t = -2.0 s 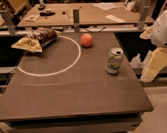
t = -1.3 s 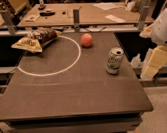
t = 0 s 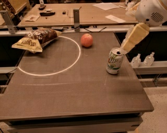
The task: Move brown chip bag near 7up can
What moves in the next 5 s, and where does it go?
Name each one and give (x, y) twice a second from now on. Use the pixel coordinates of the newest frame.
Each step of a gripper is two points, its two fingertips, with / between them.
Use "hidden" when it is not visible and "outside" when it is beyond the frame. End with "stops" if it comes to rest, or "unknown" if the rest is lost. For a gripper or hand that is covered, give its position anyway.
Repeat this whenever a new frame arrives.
robot gripper with yellow fingers: (123, 51)/(126, 13) (105, 43)/(116, 8) (90, 35)/(107, 4) (78, 33)/(96, 4) (75, 34)/(94, 5) (68, 35)/(87, 10) (59, 33)/(78, 11) (54, 31)/(72, 11) (51, 31)/(70, 13) (50, 33)/(68, 15) (46, 34)/(66, 18)

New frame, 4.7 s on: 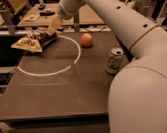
robot gripper with yellow fingers: (49, 33)/(68, 16) (45, 35)/(65, 19) (41, 36)/(62, 22) (38, 38)/(60, 25) (37, 39)/(59, 26) (35, 39)/(58, 28) (33, 39)/(57, 28) (31, 38)/(57, 29) (30, 37)/(58, 31) (28, 36)/(59, 32) (28, 35)/(59, 34)

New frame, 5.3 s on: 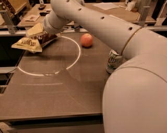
brown chip bag: (37, 40) (37, 40) (38, 40) (39, 40) (47, 37) (51, 32) (53, 30) (56, 33) (60, 38) (66, 43) (72, 49)
robot gripper with yellow fingers: (27, 35)/(59, 36) (27, 37)/(58, 37) (32, 37)/(55, 37) (41, 38)/(50, 37) (50, 32)/(54, 32) (54, 25)/(59, 25) (56, 22)/(61, 23) (58, 25)/(64, 25) (62, 29)/(67, 29) (70, 36)/(75, 35) (79, 42)/(84, 41)

